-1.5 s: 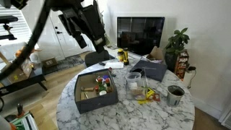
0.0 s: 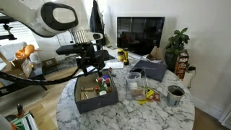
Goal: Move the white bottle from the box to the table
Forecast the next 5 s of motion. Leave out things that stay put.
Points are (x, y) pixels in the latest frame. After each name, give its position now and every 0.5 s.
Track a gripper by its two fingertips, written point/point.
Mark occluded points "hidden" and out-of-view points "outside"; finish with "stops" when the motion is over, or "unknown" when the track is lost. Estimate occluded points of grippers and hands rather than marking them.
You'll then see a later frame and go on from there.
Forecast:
gripper: (101, 78)/(87, 78) (101, 85)/(87, 85) (101, 85)/(87, 85) (102, 84)/(87, 83) (105, 84)/(91, 84) (109, 87)/(96, 88) (109, 92)/(96, 92) (109, 92)/(97, 94) (108, 89)/(96, 92) (107, 95)/(98, 96) (106, 94)/(99, 94)

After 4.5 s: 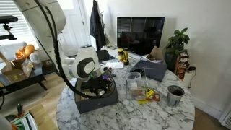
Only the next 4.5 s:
white bottle with orange label: (104, 97) (103, 95) (102, 87) (109, 87) (116, 87) (123, 89) (130, 96) (130, 102) (130, 107) (131, 111)
gripper: (107, 95)/(98, 96) (106, 94)/(99, 94) (105, 84)/(98, 84) (124, 67)/(115, 67) (128, 77)/(119, 75) (127, 84)/(119, 81) (134, 95)/(127, 91) (135, 105)/(128, 100) (133, 108)/(125, 103) (137, 102)/(125, 94)

